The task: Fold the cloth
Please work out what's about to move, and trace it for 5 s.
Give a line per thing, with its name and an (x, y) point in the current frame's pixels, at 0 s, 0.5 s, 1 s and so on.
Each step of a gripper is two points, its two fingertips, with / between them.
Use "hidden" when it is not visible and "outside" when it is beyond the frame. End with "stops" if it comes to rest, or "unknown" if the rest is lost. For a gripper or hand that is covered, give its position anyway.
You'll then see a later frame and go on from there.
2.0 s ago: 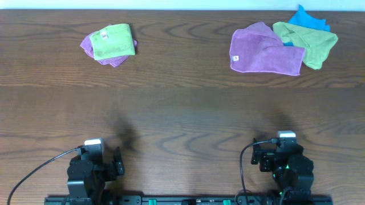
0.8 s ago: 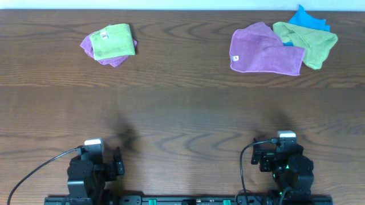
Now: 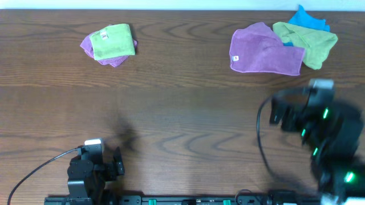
purple cloth with white tag: (264, 52) (264, 52) (264, 52) (264, 52) (263, 52) (249, 57) (205, 74) (177, 97) (173, 101) stops
robot's right gripper: (273, 96)/(308, 99) (279, 31)/(311, 37) (265, 31)/(292, 34) (255, 47)/(278, 50) (261, 53)/(266, 54) (249, 50)/(249, 50) (198, 66)/(198, 66) (174, 93)/(178, 90) (188, 98)/(212, 89) (190, 126)/(211, 120) (188, 122)/(204, 113)

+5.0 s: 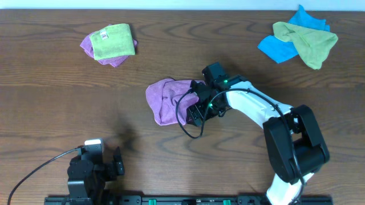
purple cloth with white tag: (173, 101) (173, 101) (180, 103) (199, 108) (208, 109) (208, 109) (207, 109) (207, 109) (207, 107) stops
robot's right gripper: (188, 122)/(204, 113) (190, 117)/(199, 111) (198, 117)/(198, 117) (240, 119)/(240, 119) (239, 112)/(263, 109) (194, 115)/(209, 104) (185, 121)/(197, 112) (180, 126)/(189, 119) (184, 121)/(189, 117) (179, 120)/(188, 113) (175, 122)/(185, 114)

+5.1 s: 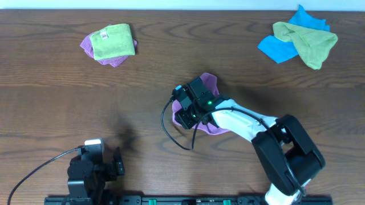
purple cloth with white tag: (204, 107) (204, 107) (204, 107) (204, 107) (200, 106) (184, 123) (175, 134) stops
robot's left gripper: (90, 151)/(119, 149) (90, 151)/(119, 149) (90, 151)/(119, 149) (90, 151)/(119, 149) (90, 151)/(119, 149) (90, 151)/(119, 149) (93, 148)/(121, 145) (110, 128)/(135, 123) (138, 126)/(155, 112) (139, 161)/(154, 143) (138, 163)/(151, 144)
robot's right gripper: (176, 121)/(184, 114) (172, 126)/(185, 115) (174, 126)/(186, 115) (184, 115)/(184, 115) (176, 111)/(176, 111) (163, 132)/(169, 124) (166, 136)/(176, 119) (194, 114)/(213, 105) (207, 129)/(225, 124) (213, 137)/(230, 134) (213, 137)/(230, 134)

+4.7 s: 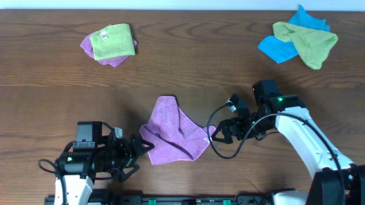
purple cloth with white tag: (175, 134) (175, 134) (175, 134) (177, 131) (179, 129) (181, 129) (182, 127) (184, 122) (185, 113) (188, 88) (190, 64)
robot's left gripper: (140, 165)/(153, 146) (139, 163)/(151, 143) (143, 157)/(155, 138) (160, 147)/(162, 145) (163, 143)/(163, 142) (167, 139)/(167, 138) (168, 139)/(168, 139) (168, 140)/(168, 139) (160, 104)/(161, 104) (156, 69)/(156, 69) (157, 29)/(157, 29)
robot's right gripper: (213, 137)/(231, 134) (213, 137)/(230, 134) (212, 135)/(230, 132) (212, 134)/(230, 131) (214, 137)/(233, 133) (211, 133)/(225, 131) (209, 135)/(219, 134) (217, 126)/(217, 126) (224, 102)/(224, 102) (228, 69)/(228, 69) (234, 34)/(234, 34)

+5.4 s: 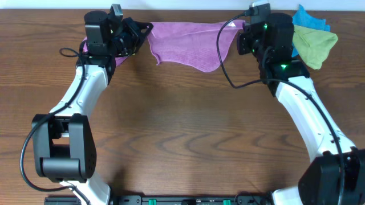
purple cloth with white tag: (193, 44) (196, 56) (193, 52) (191, 44) (190, 63) (194, 90) (202, 112) (205, 131) (204, 144) (204, 147) (204, 147)
robot's left gripper: (152, 26)/(152, 25) (160, 30)/(160, 30) (156, 30)/(156, 30) (154, 27)/(154, 26) (155, 64)/(155, 63) (161, 97)/(161, 97) (181, 115)/(181, 115) (186, 156)/(186, 156) (183, 163)/(187, 156) (185, 145)/(190, 142) (163, 117)/(174, 115)
robot's right gripper: (244, 25)/(244, 25) (241, 41)/(241, 41) (243, 25)/(243, 25) (243, 16)/(243, 16) (230, 51)/(230, 51) (229, 81)/(229, 81) (241, 114)/(241, 114) (244, 129)/(244, 129) (234, 127)/(249, 124) (220, 105)/(234, 101) (214, 103)/(226, 99)

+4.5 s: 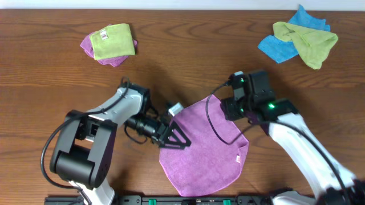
purple cloth with white tag: (204, 147) (204, 147) (204, 147) (208, 132) (214, 115) (216, 110) (216, 111) (216, 111) (216, 111) (216, 110) (217, 106)
robot's left gripper: (185, 148)/(190, 144) (164, 119)/(174, 116) (160, 113)/(172, 109) (160, 112)/(172, 108) (160, 111)/(173, 107) (160, 109)/(173, 104) (157, 101)/(172, 92) (160, 107)/(173, 93) (169, 112)/(181, 96) (177, 105)/(181, 99) (179, 88)/(179, 88)
robot's right gripper: (221, 106)/(235, 101) (214, 103)/(227, 99) (212, 102)/(220, 99) (212, 88)/(212, 88) (235, 71)/(235, 71) (241, 75)/(257, 74) (237, 68)/(256, 67) (229, 70)/(246, 68) (228, 68)/(244, 67) (224, 68)/(239, 66) (226, 90)/(238, 89)

